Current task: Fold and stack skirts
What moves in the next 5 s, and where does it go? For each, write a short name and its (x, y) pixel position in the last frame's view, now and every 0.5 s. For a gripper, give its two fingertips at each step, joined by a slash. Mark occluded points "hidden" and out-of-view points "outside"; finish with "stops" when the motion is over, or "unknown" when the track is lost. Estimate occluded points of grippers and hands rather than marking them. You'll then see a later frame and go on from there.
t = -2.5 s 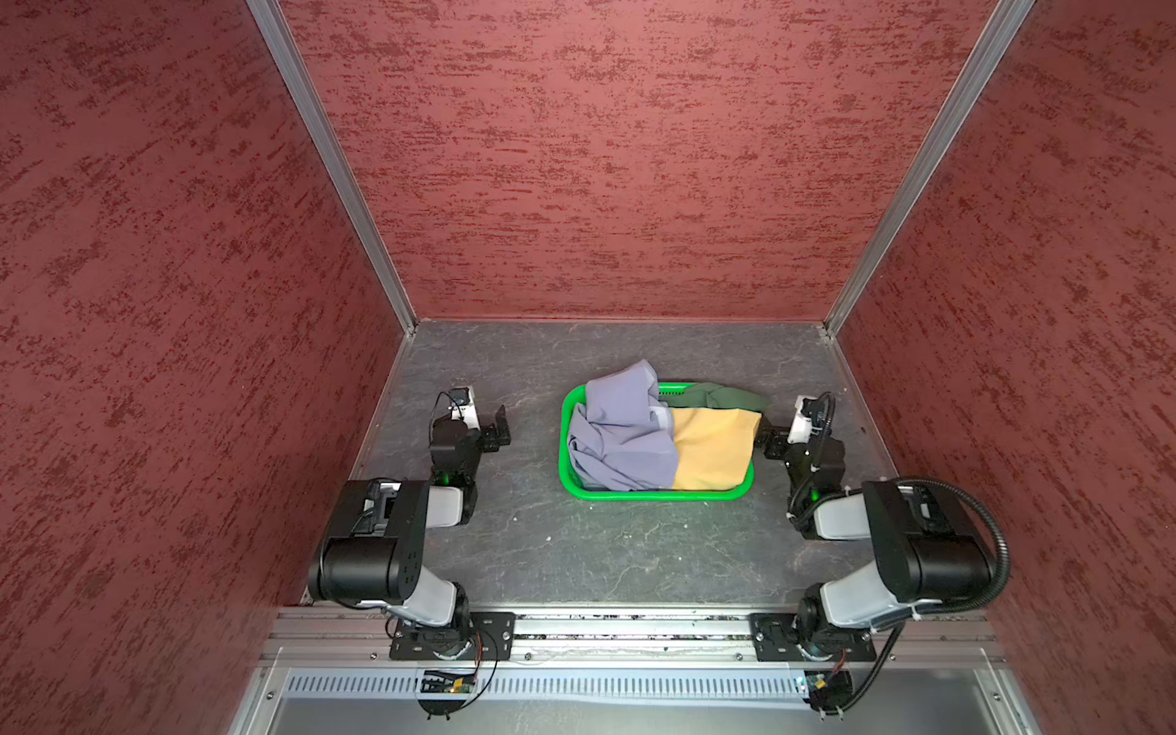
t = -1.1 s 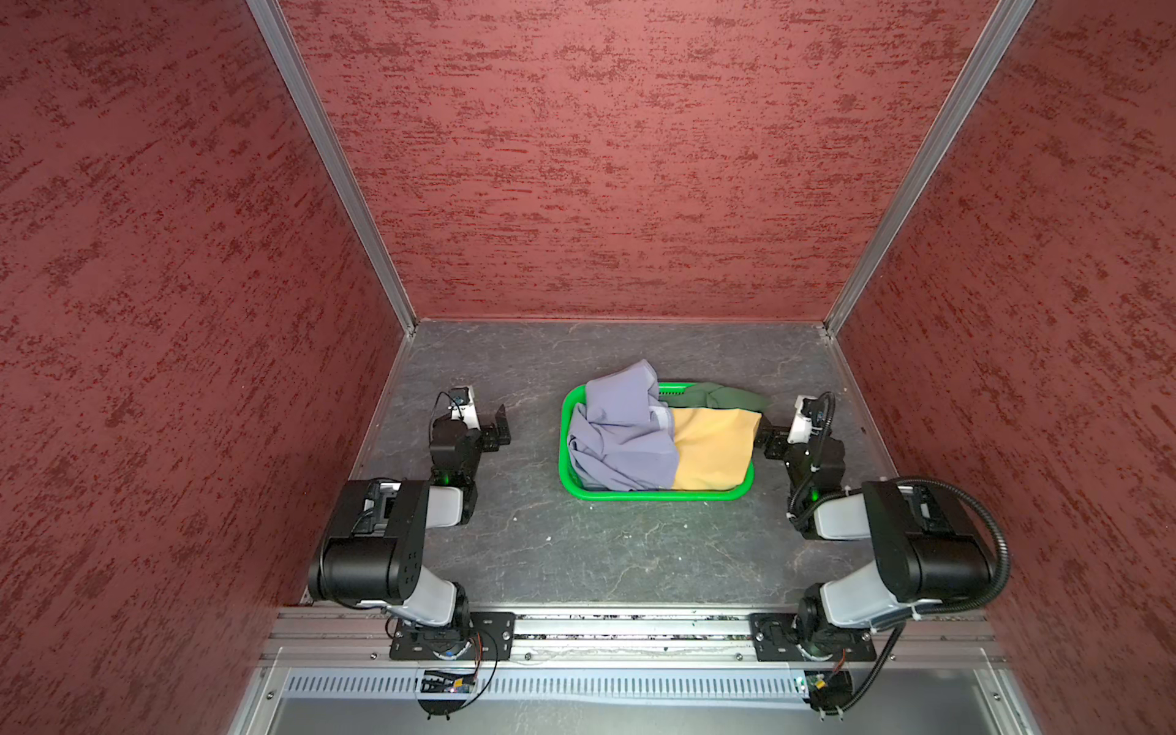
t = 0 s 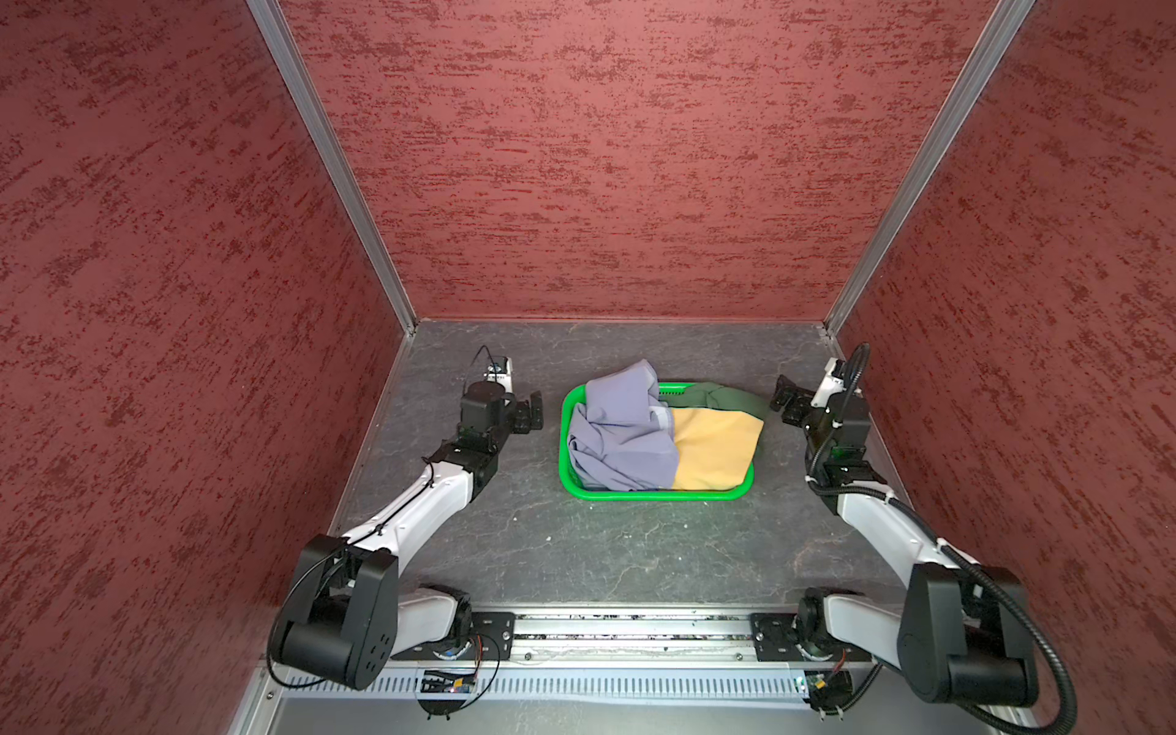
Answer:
green plastic basket: (656, 441) (656, 441) (656, 441) (656, 441) (656, 441) (655, 440) (653, 438) (609, 414) (555, 384) (529, 391) (516, 391)
lavender skirt: (623, 434) (623, 434) (623, 434) (623, 434) (623, 435) (644, 411) (720, 364) (760, 366) (790, 380) (737, 402) (715, 426)
yellow skirt: (678, 447) (678, 447) (678, 447) (678, 447) (678, 447) (677, 446) (672, 443) (621, 412) (559, 373) (533, 377) (529, 377)
dark green skirt: (713, 402) (713, 402) (713, 402) (713, 402) (713, 402) (713, 402) hidden hidden (557, 334) (524, 333) (524, 333)
robot's left gripper: (495, 394)/(540, 396) (547, 425)/(588, 426) (554, 423)/(593, 420) (550, 423)/(588, 418) (544, 415)/(581, 410) (548, 415)/(576, 411) (565, 406)/(571, 405) (520, 395)/(526, 393) (458, 406)/(463, 402) (431, 433)/(446, 417) (452, 424)/(491, 400)
robot's right gripper: (781, 377)/(825, 390) (732, 379)/(771, 384) (659, 386)/(697, 379) (614, 403)/(648, 392) (626, 400)/(626, 400) (659, 353)/(660, 353) (763, 299)/(765, 299) (820, 303)/(821, 303) (802, 323)/(803, 323) (734, 351)/(735, 351) (695, 374)/(702, 373)

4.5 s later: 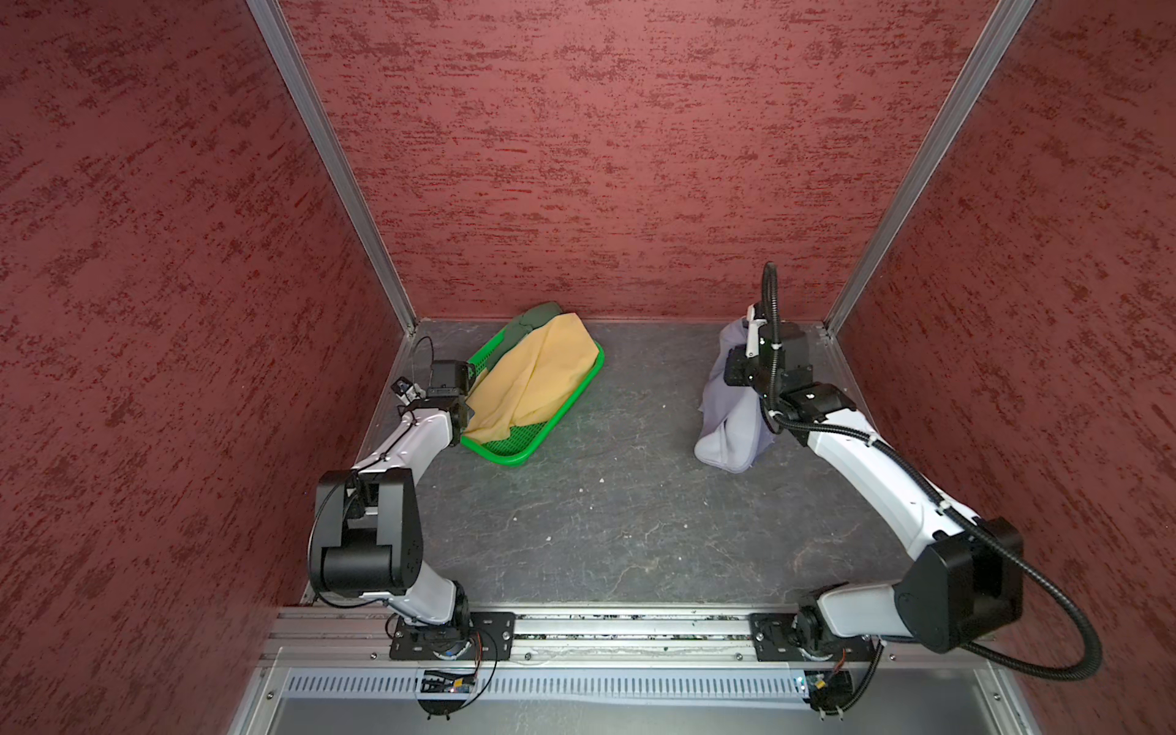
green plastic basket: (529, 391) (516, 391) (516, 391) (516, 391) (514, 385) (496, 373) (474, 364) stops
lavender skirt: (737, 402) (715, 426) (698, 437) (698, 434) stops
yellow skirt: (533, 377) (529, 377) (529, 377) (529, 377) (526, 374) (507, 364) (485, 356) stops
dark green skirt: (524, 333) (524, 333) (524, 333) (524, 333) (522, 331) (509, 325) (493, 320) stops
robot's left gripper: (431, 433)/(446, 417) (451, 424)/(491, 400) (570, 405)/(615, 414) (623, 429)/(662, 447) (606, 410)/(645, 422) (565, 396)/(604, 400) (550, 381)/(589, 385) (601, 391)/(636, 414) (609, 390)/(644, 415) (602, 397)/(637, 420) (598, 403)/(633, 425)
robot's right gripper: (734, 351)/(735, 351) (695, 374)/(702, 373) (674, 388)/(696, 385) (702, 385)/(735, 389) (740, 411)/(771, 420) (736, 414)/(768, 423) (739, 430)/(771, 440) (732, 434)/(757, 443) (731, 440)/(732, 441) (736, 419)/(754, 425) (730, 463)/(747, 469)

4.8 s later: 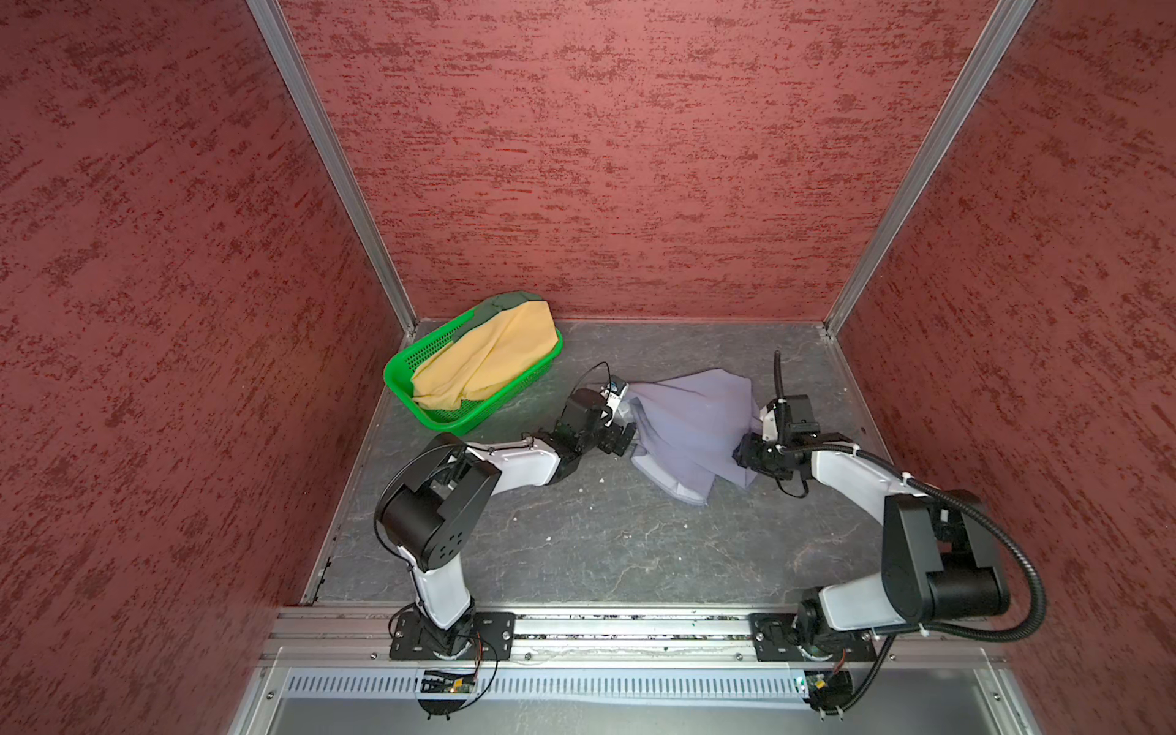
lavender skirt: (691, 430) (687, 430) (687, 424) (685, 424) (684, 424) (684, 424) (684, 424) (684, 423) (684, 415) (672, 411) (663, 421)
robot's left gripper: (598, 403)/(634, 425) (598, 401)/(634, 423) (594, 408)/(630, 430) (608, 410)/(640, 440) (630, 410)/(661, 437) (632, 437)/(654, 452) (643, 429)/(660, 440) (637, 429)/(651, 437) (632, 428)/(633, 428) (585, 383)/(586, 383) (569, 416)/(570, 416)
robot's right gripper: (733, 456)/(754, 463) (727, 457)/(728, 458) (738, 385)/(738, 386) (741, 382)/(741, 382) (742, 379)/(743, 379) (745, 376)/(746, 376) (747, 374)/(747, 374) (748, 373)/(748, 373) (754, 364)/(754, 365) (770, 350)/(771, 350) (759, 387)/(760, 387)

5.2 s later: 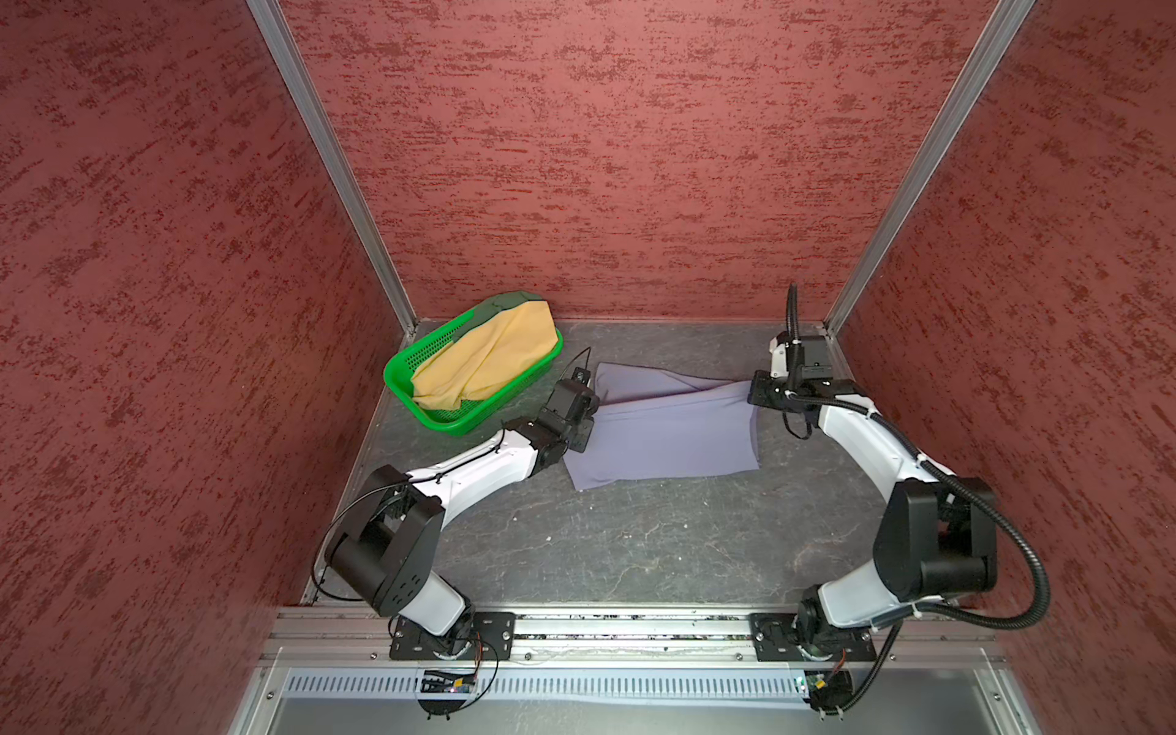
lavender skirt: (660, 428) (663, 432) (663, 432) (659, 431) (654, 428) (654, 428) (654, 428) (651, 411) (647, 384) (650, 377) (656, 364)
robot's left gripper: (572, 419)/(572, 419) (584, 442)/(585, 443) (580, 435)/(581, 436) (573, 425)/(574, 425) (574, 423)/(575, 423) (574, 423)/(575, 423) (575, 422)/(575, 422) (573, 393)/(574, 393) (561, 321)/(562, 321) (577, 300)/(578, 300) (592, 265)/(593, 265)
robot's right gripper: (758, 389)/(758, 389) (746, 417)/(762, 421) (739, 399)/(764, 388) (727, 450)/(739, 426) (724, 456)/(731, 432) (723, 444)/(728, 421) (722, 436)/(722, 436) (725, 397)/(725, 396) (755, 347)/(755, 347) (785, 332)/(786, 331) (780, 318)/(780, 318)

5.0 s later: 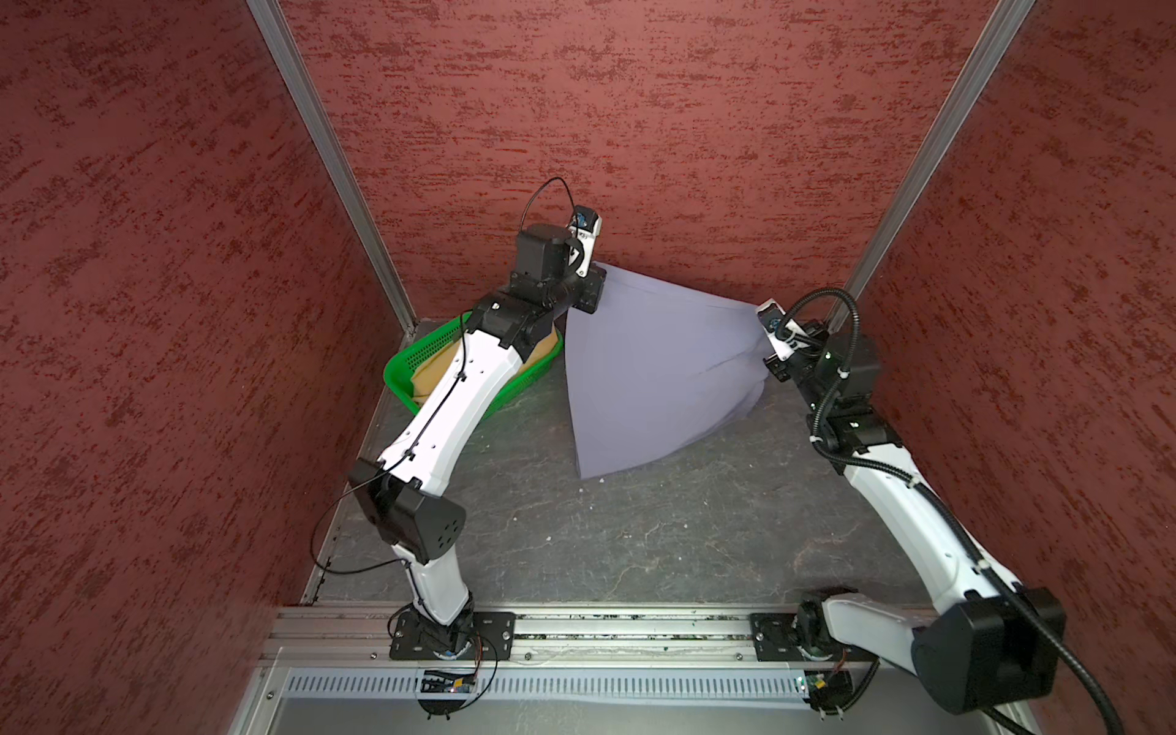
lavender skirt: (656, 364) (665, 309) (660, 408) (656, 426) (658, 432) (656, 432) (652, 434) (646, 446) stops
robot's left gripper: (592, 265)/(593, 266) (599, 250)/(600, 250) (585, 395)/(586, 396) (575, 441)/(575, 441) (583, 465)/(584, 465) (575, 454)/(575, 455) (561, 455)/(566, 456) (545, 469)/(585, 475) (550, 419)/(594, 424) (582, 395)/(618, 401) (589, 396)/(616, 399)
robot's right gripper: (780, 318)/(780, 318) (785, 316)/(786, 316) (746, 414)/(746, 414) (718, 443)/(718, 443) (722, 451)/(722, 451) (704, 468)/(704, 468) (679, 499)/(681, 494) (670, 512)/(685, 467) (689, 425)/(733, 411) (704, 399)/(747, 404) (713, 403)/(750, 411)

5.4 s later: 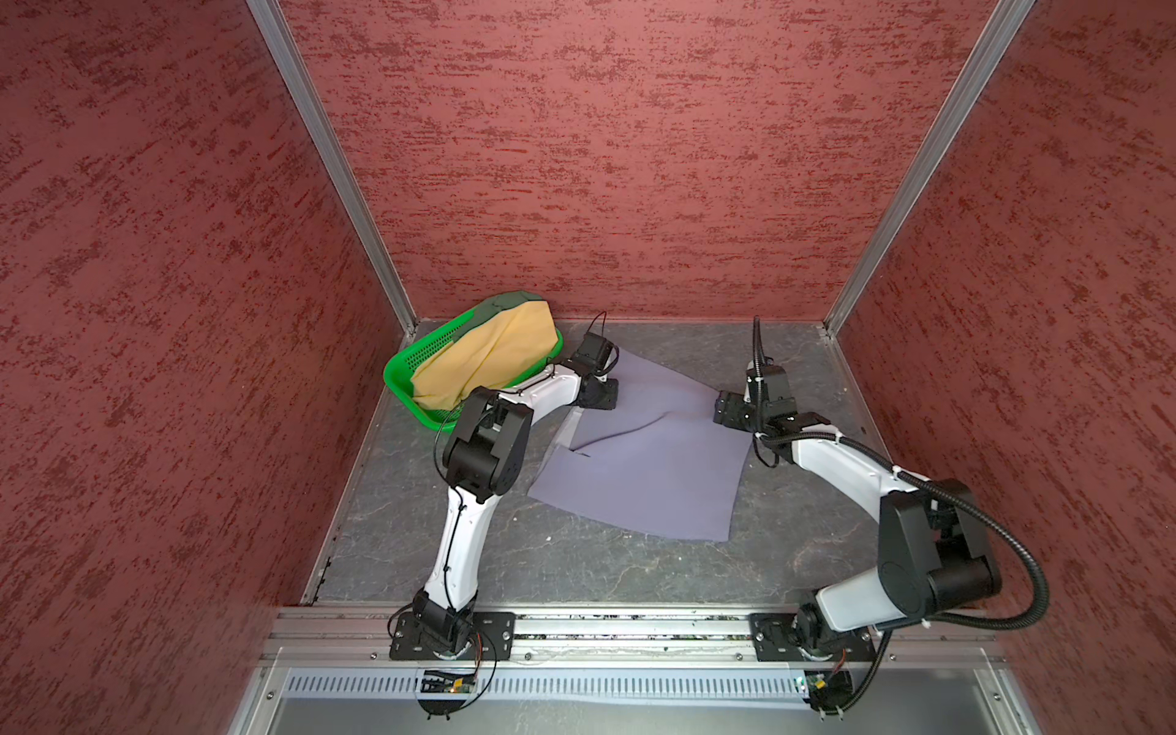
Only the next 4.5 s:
robot's left gripper: (600, 399)/(611, 400) (593, 400)/(609, 402) (580, 405)/(598, 406) (587, 407)/(589, 407) (584, 405)/(584, 405) (576, 395)/(579, 396) (568, 397)/(584, 399) (569, 420)/(588, 422) (573, 423)/(584, 423) (568, 420)/(576, 420)

